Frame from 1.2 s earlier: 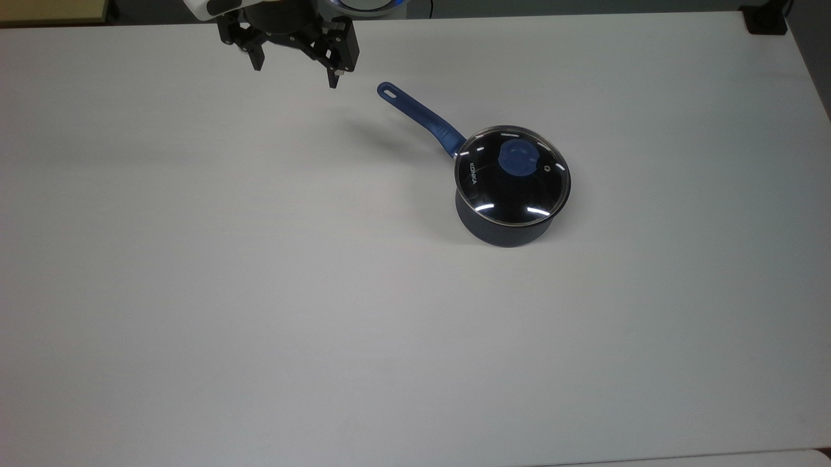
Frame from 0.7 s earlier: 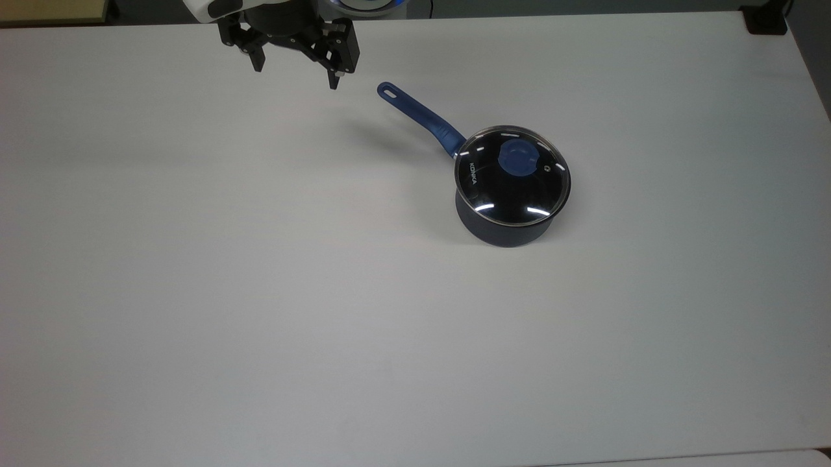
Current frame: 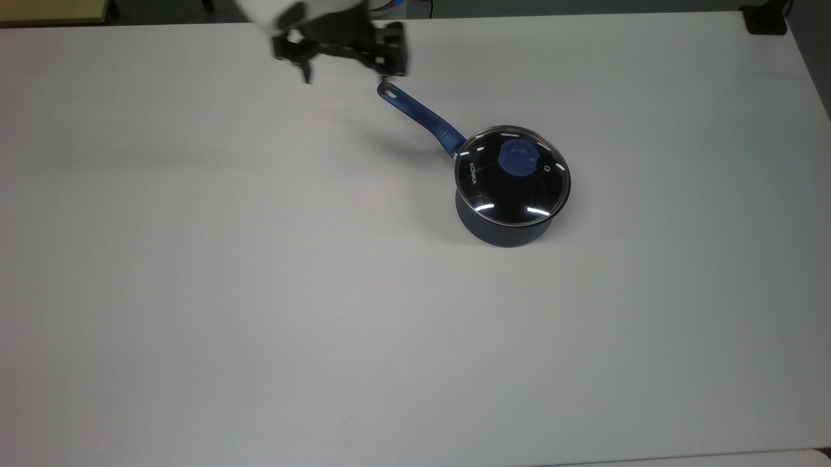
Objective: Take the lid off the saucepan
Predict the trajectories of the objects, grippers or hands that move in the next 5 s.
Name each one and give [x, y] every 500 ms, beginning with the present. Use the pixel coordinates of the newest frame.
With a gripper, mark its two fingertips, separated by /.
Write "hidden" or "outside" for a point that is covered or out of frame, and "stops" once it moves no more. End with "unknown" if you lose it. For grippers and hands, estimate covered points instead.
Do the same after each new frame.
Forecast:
glass lid with blue knob: [513, 174] [513, 174] [513, 174] [514, 176] [517, 179] [517, 178] [517, 178] [504, 170] [421, 180] [328, 201] [304, 230]
gripper: [312, 77]/[381, 87] [414, 132]/[481, 136] [483, 143]/[545, 142] [502, 156]/[558, 157] [500, 159]/[551, 160] [497, 159]/[549, 161] [503, 161]/[542, 163] [490, 157]/[530, 159] [402, 153]/[444, 158] [304, 186]/[343, 196] [281, 215]/[318, 224]

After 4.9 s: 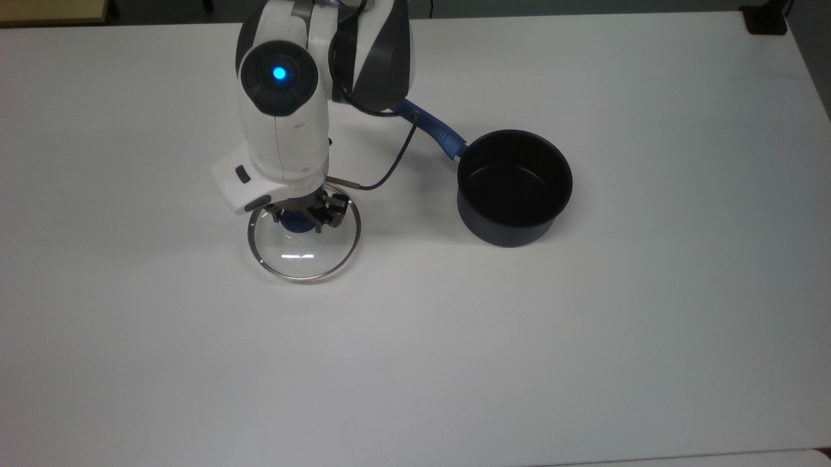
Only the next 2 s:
gripper: [282, 214]/[319, 223] [283, 217]/[320, 225] [279, 215]/[325, 226] [273, 214]/[330, 227] [262, 143]/[326, 159]

